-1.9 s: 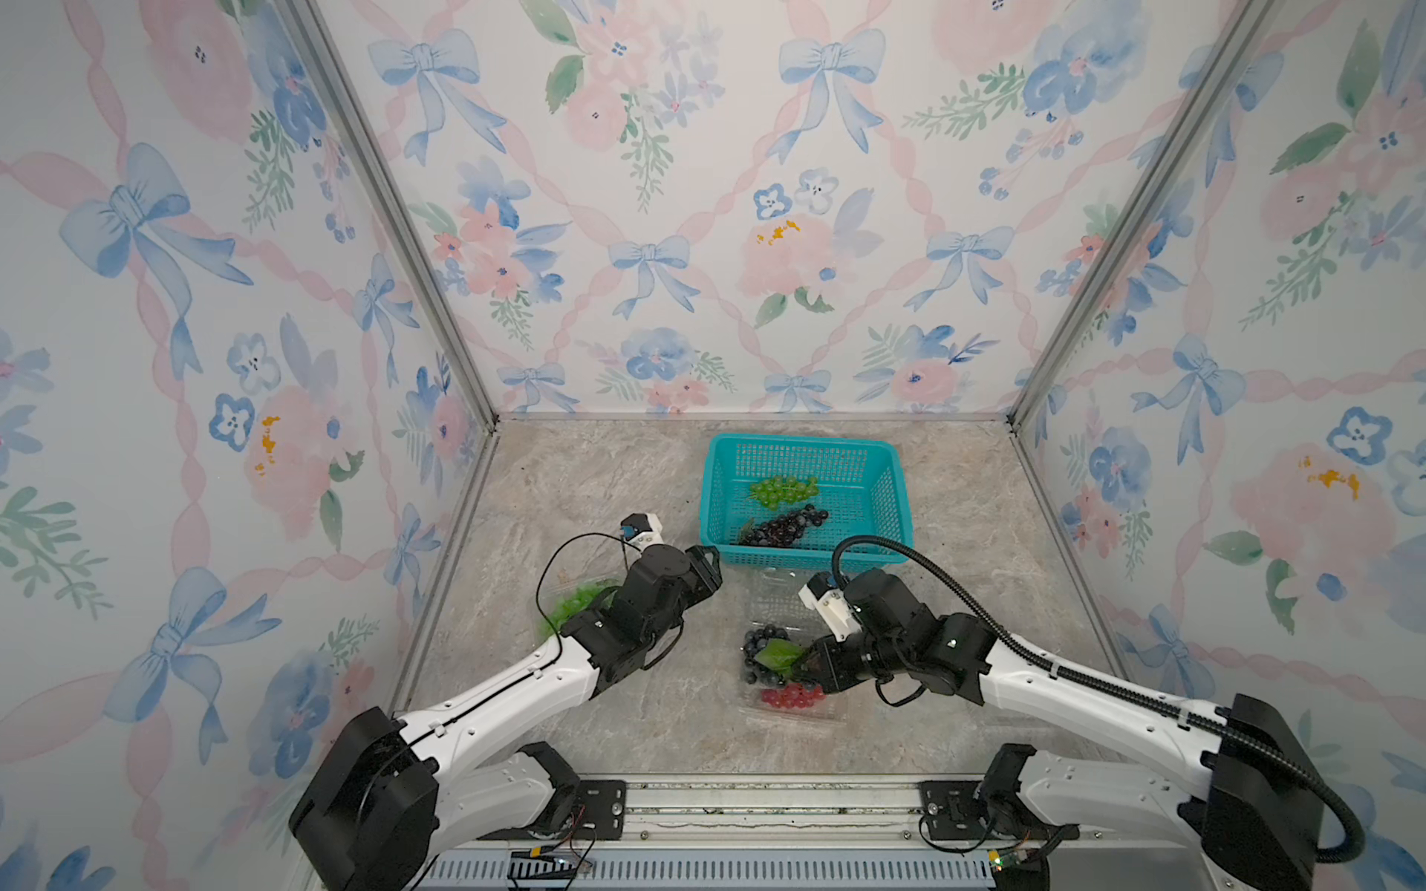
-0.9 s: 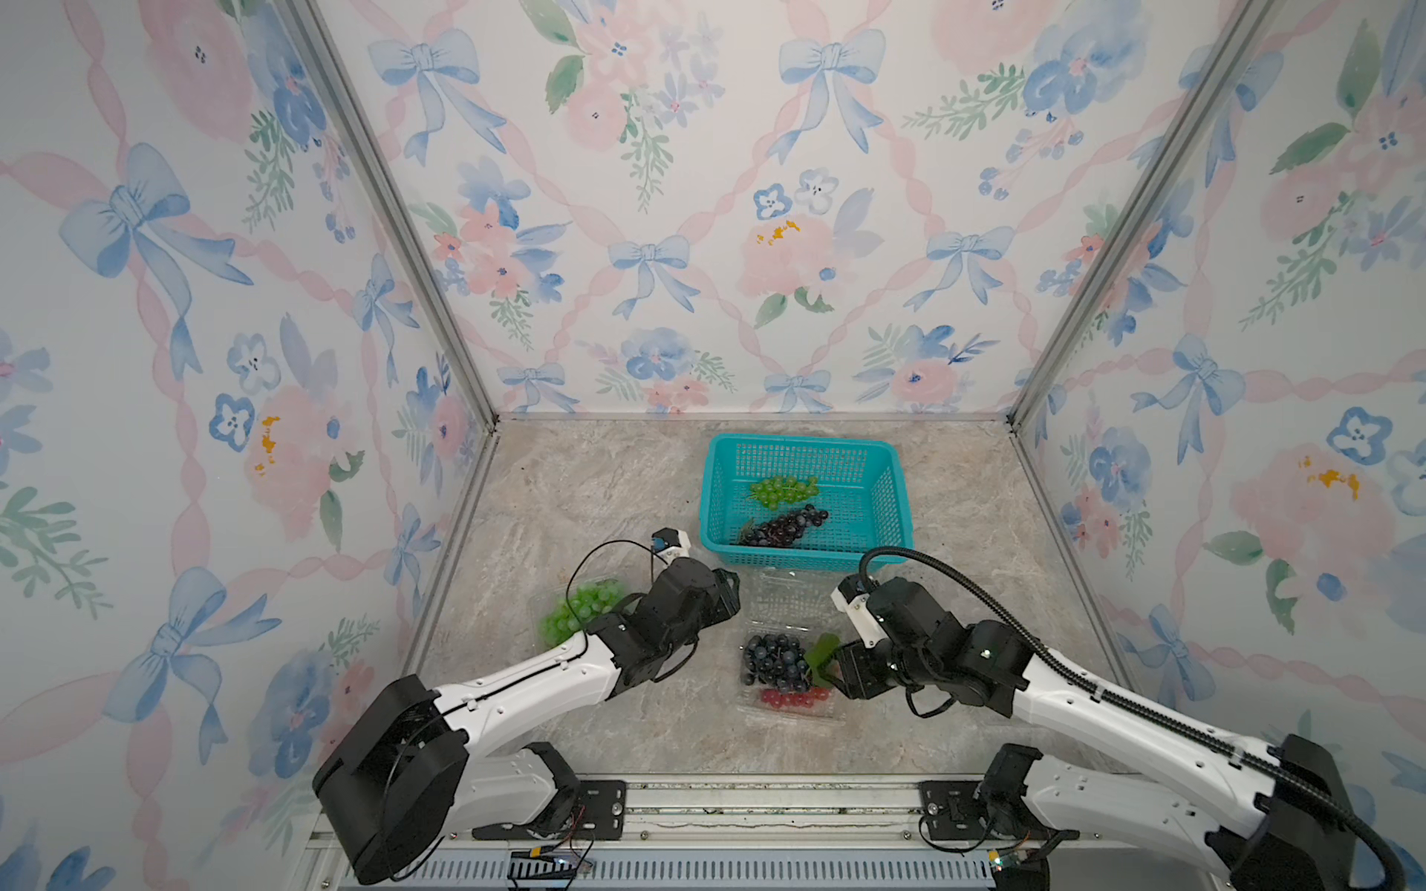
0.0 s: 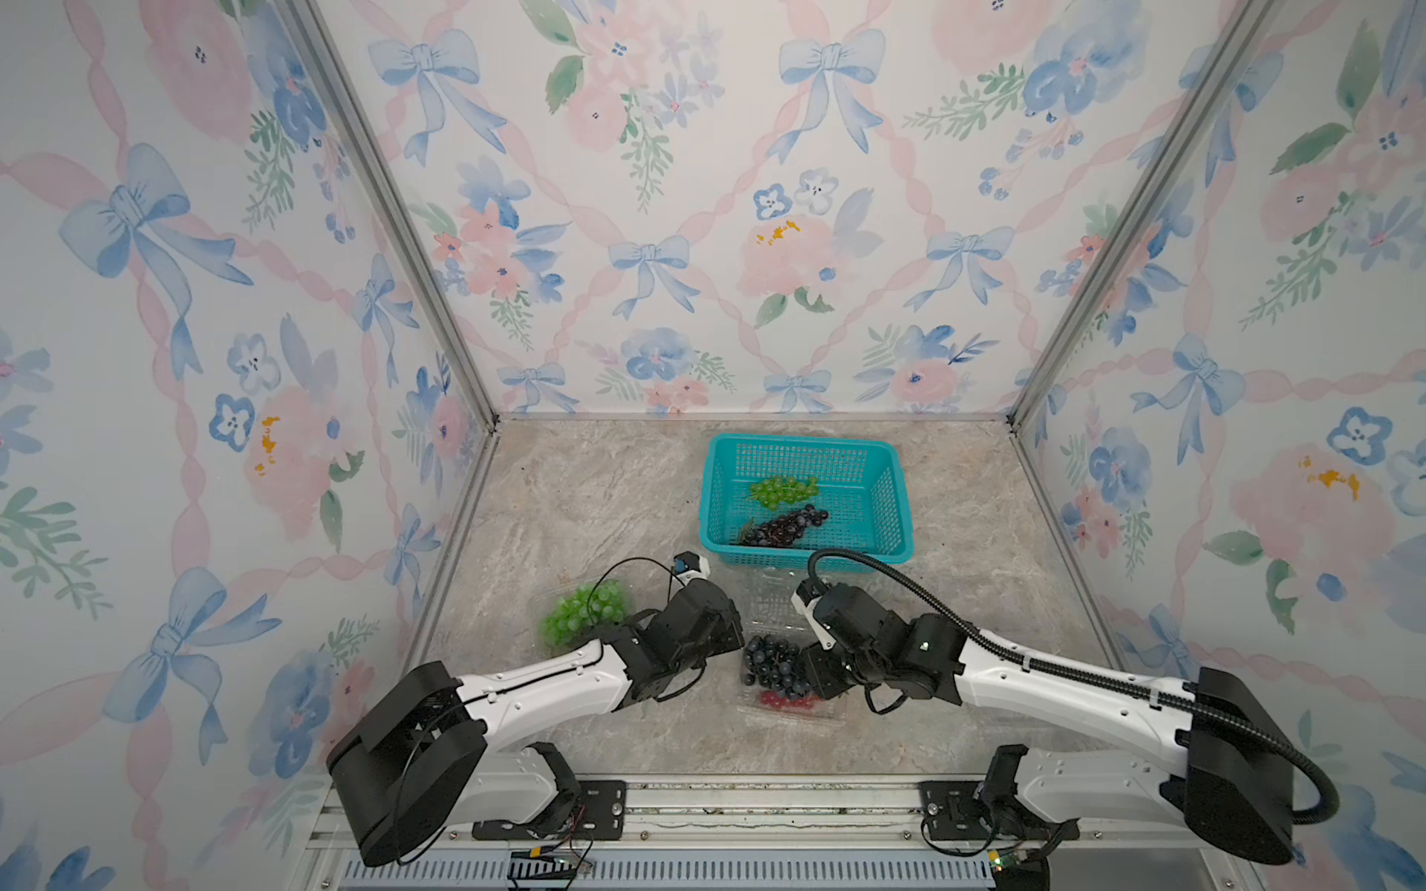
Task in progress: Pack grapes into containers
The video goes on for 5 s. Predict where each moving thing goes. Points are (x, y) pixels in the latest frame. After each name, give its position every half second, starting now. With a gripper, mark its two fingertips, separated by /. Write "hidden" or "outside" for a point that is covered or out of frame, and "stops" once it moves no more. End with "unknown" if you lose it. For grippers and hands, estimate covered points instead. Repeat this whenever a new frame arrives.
clear clamshell of dark and red grapes: (789, 646) (789, 646) (790, 646) (794, 646) (795, 648) (797, 654) (799, 656) (802, 656) (807, 659) (809, 666) (806, 672)
robot's left gripper: (736, 617)/(739, 617) (743, 629)/(745, 629) (733, 611)/(760, 603) (738, 598)/(766, 591) (751, 597)/(778, 591) (755, 602)/(782, 597) (756, 614)/(783, 610) (753, 620)/(780, 615) (764, 602)/(792, 597) (765, 567)/(793, 562) (741, 531)/(769, 526)
robot's right gripper: (796, 670)/(809, 663) (803, 678)/(831, 663) (823, 632)/(862, 625) (837, 621)/(869, 633) (832, 609)/(861, 622) (820, 603)/(847, 614) (817, 612)/(845, 619) (816, 620)/(846, 626) (820, 615)/(851, 620) (836, 601)/(870, 604) (832, 602)/(860, 601)

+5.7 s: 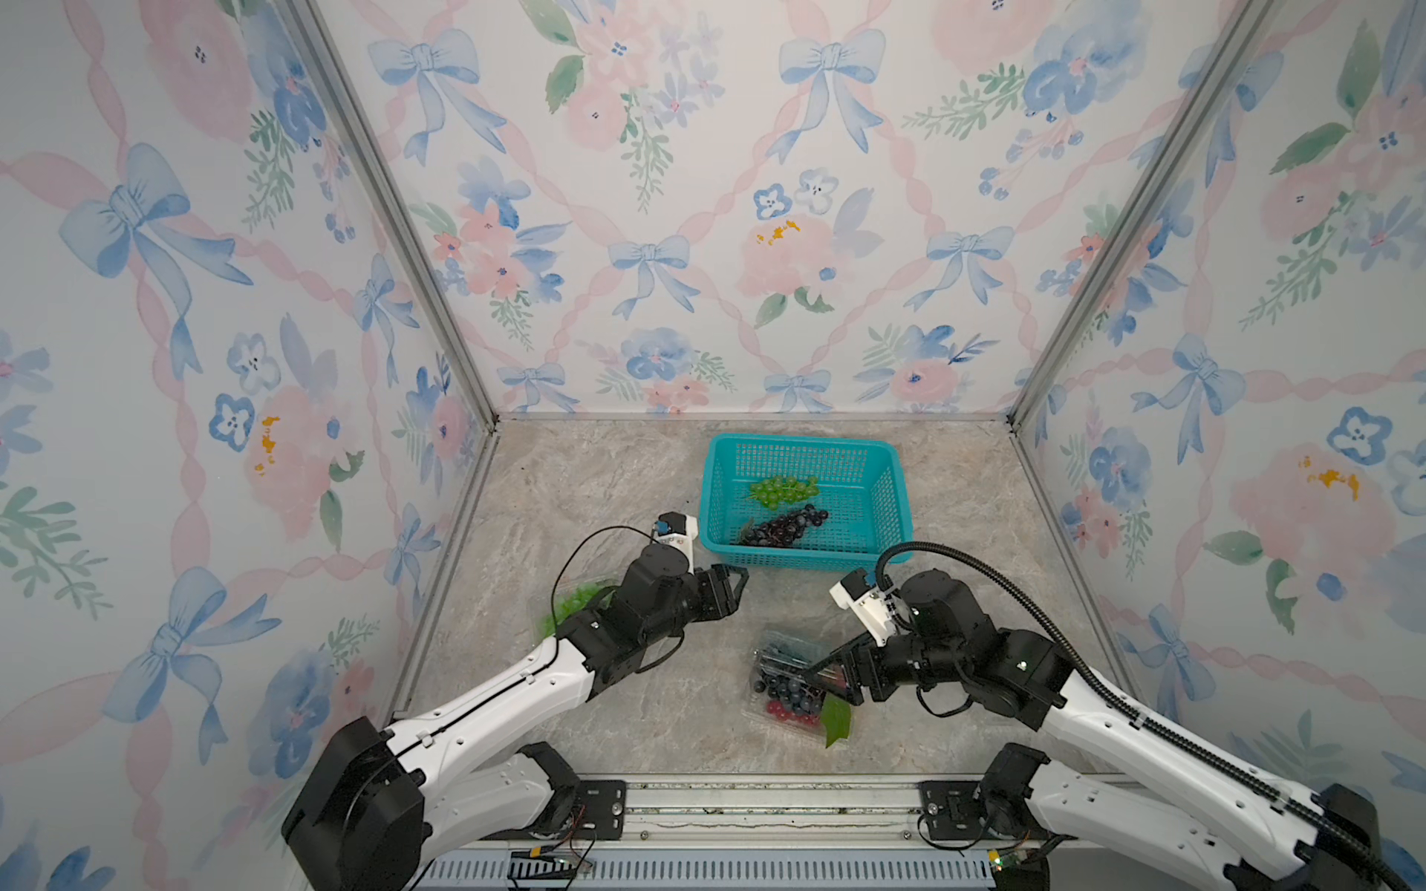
robot's left gripper: (717, 579)/(747, 574) (718, 625)/(745, 621) (725, 654)/(750, 652) (725, 667)/(748, 665) (720, 686)/(742, 683) (726, 703)/(741, 699) (730, 707)/(739, 703) (734, 712)/(744, 707) (741, 708)/(745, 705) (745, 704)/(747, 703) (739, 680)/(750, 672)
robot's right gripper: (806, 677)/(830, 660) (800, 711)/(828, 690) (802, 688)/(838, 667) (787, 691)/(823, 665) (781, 704)/(817, 679) (774, 700)/(811, 678) (773, 698)/(809, 678) (773, 698)/(808, 678) (772, 698)/(807, 678) (772, 697)/(808, 677) (831, 690)/(876, 680)

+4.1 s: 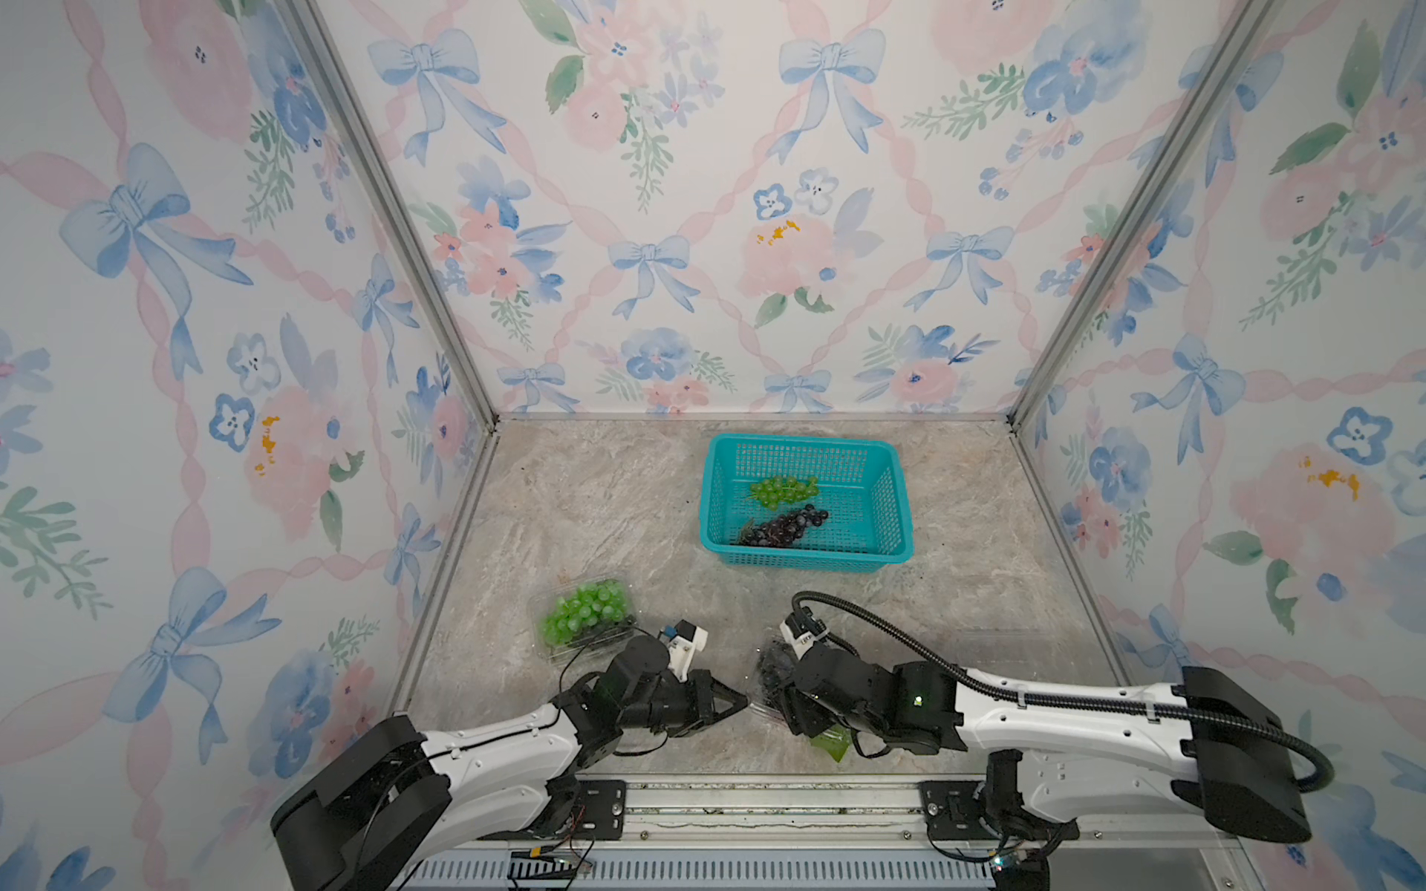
clear clamshell of dark and red grapes: (807, 682) (807, 680) (808, 682) (793, 678) (766, 669) (739, 659) (729, 655) stops
robot's left gripper: (743, 706)/(745, 705) (742, 702)/(748, 698) (740, 675)/(752, 667) (737, 636)/(751, 629) (725, 632)/(741, 625) (747, 631)/(765, 627) stops
robot's right gripper: (772, 698)/(807, 678) (777, 698)/(815, 677) (838, 701)/(882, 695) (815, 704)/(855, 707) (756, 659)/(790, 660) (781, 667)/(808, 667) (790, 684)/(807, 686) (775, 686)/(786, 688) (767, 693)/(781, 694) (762, 697)/(776, 698) (756, 695)/(764, 697)

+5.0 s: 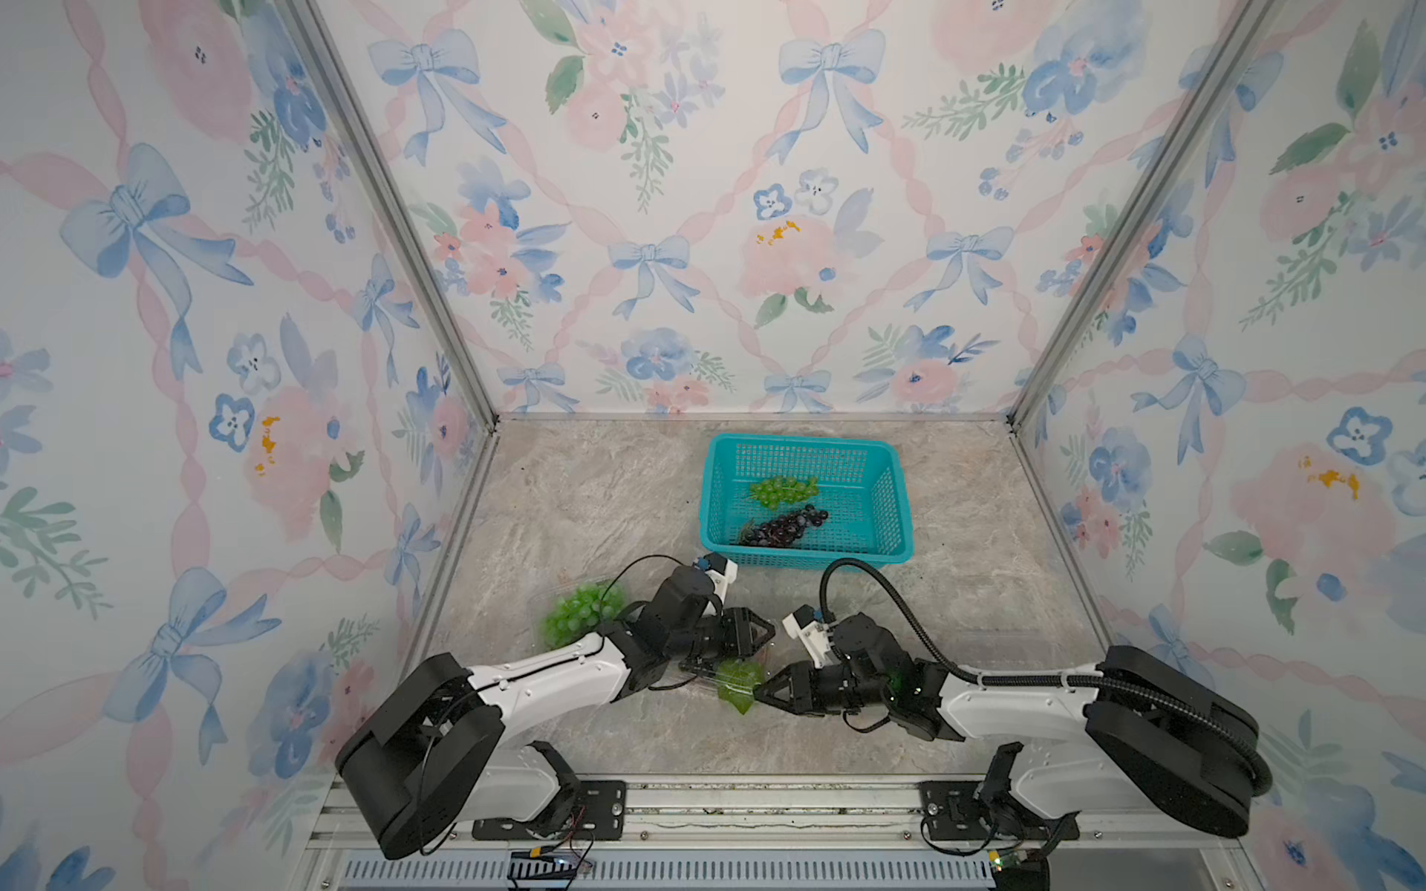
clear clamshell of dark and red grapes: (724, 653) (721, 651) (718, 648) (716, 647) (714, 646) (711, 643) (710, 640) (708, 639) stops
robot's right gripper: (756, 695)/(764, 697) (755, 694)/(760, 695) (750, 692)/(759, 695) (741, 697)/(753, 701) (739, 695)/(745, 698) (741, 694)/(744, 695) (738, 691)/(745, 694) (730, 685)/(739, 689) (723, 690)/(733, 694) stops

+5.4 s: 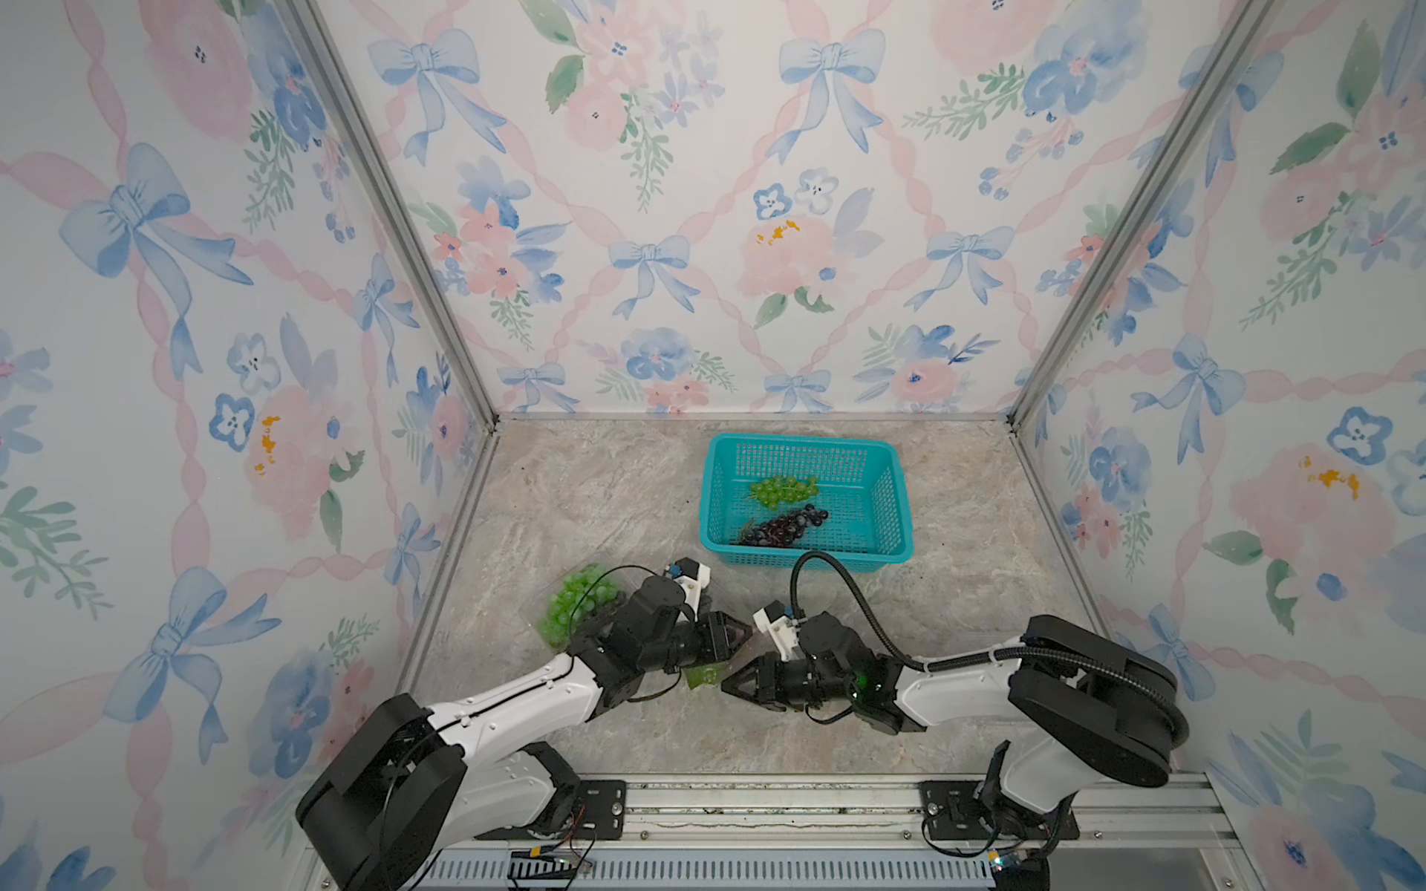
clear clamshell of dark and red grapes: (700, 628) (700, 628) (693, 628) (675, 623) (671, 619) stops
robot's left gripper: (736, 636)/(750, 633) (729, 612)/(744, 608) (694, 628)/(709, 620) (682, 620)/(697, 610) (688, 611)/(706, 604) (686, 586)/(704, 583) (679, 596)/(698, 592) stops
robot's right gripper: (723, 688)/(728, 690) (743, 676)/(760, 677) (745, 648)/(769, 650) (699, 603)/(723, 607) (720, 592)/(741, 599) (713, 656)/(724, 658) (702, 656)/(713, 659) (699, 658)/(707, 661) (693, 656)/(704, 661) (688, 664)/(697, 669) (686, 664)/(692, 668)

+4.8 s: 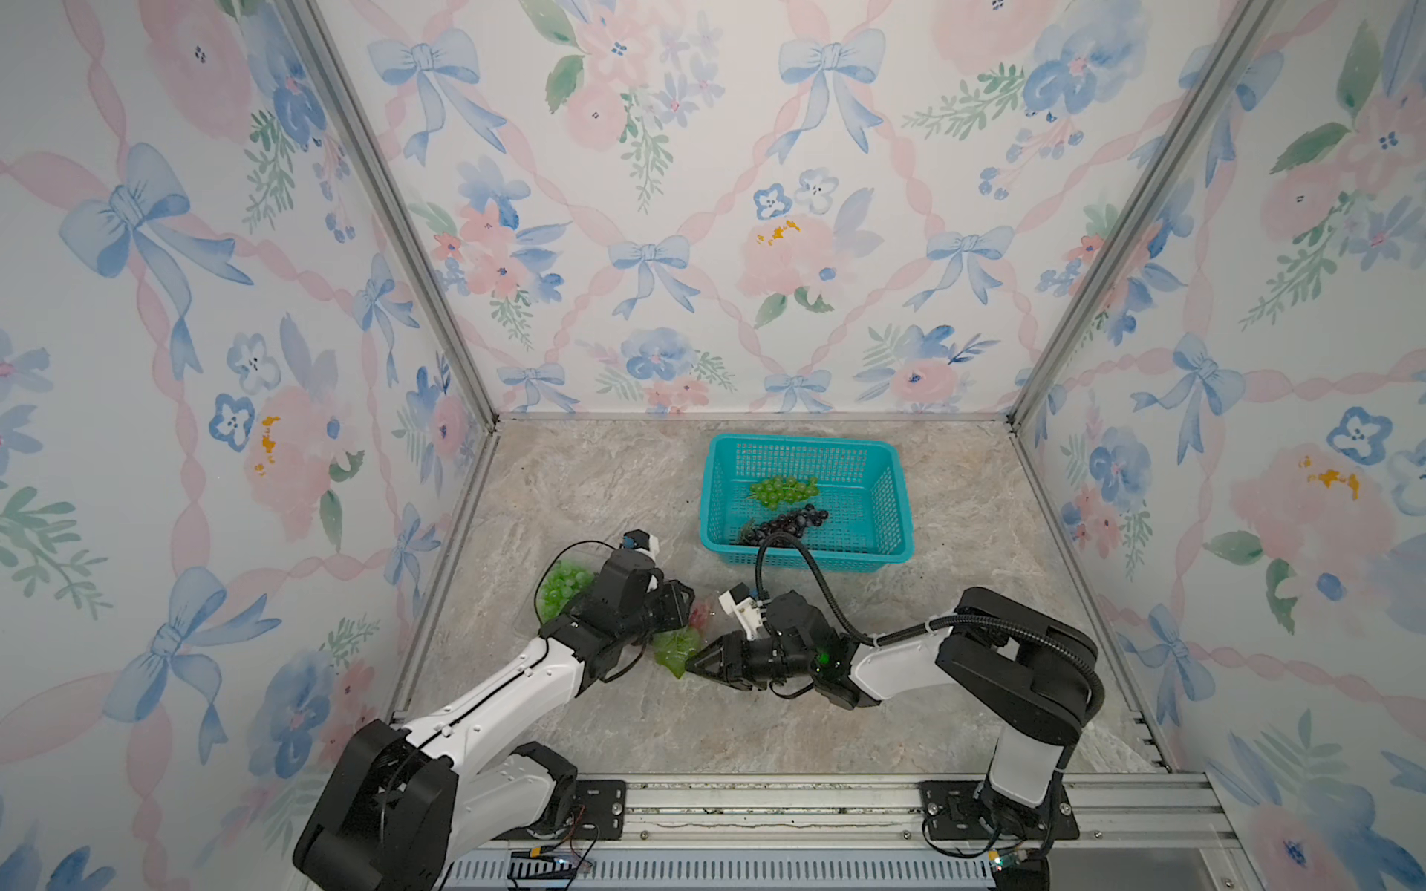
empty clear clamshell: (1020, 713) (1020, 713) (1020, 713) (1020, 713) (1020, 713) (1020, 713) (1020, 713) (1020, 713) (1015, 709) (976, 682) (891, 678)
robot's left gripper: (675, 598)/(692, 595) (674, 599)/(692, 596) (674, 600)/(692, 596) (675, 600)/(692, 596) (676, 600)/(692, 596) (677, 597)/(694, 593) (711, 562)/(730, 560) (763, 566)/(782, 566) (776, 558)/(794, 559) (764, 549)/(782, 549) (749, 549)/(767, 549)
robot's right gripper: (686, 668)/(695, 672) (688, 659)/(693, 662) (694, 651)/(701, 656) (697, 649)/(701, 651) (697, 648)/(698, 649) (705, 633)/(714, 640) (754, 628)/(774, 631) (923, 645)/(965, 659) (942, 660)/(979, 676) (918, 654)/(925, 655) (825, 660)/(831, 660)

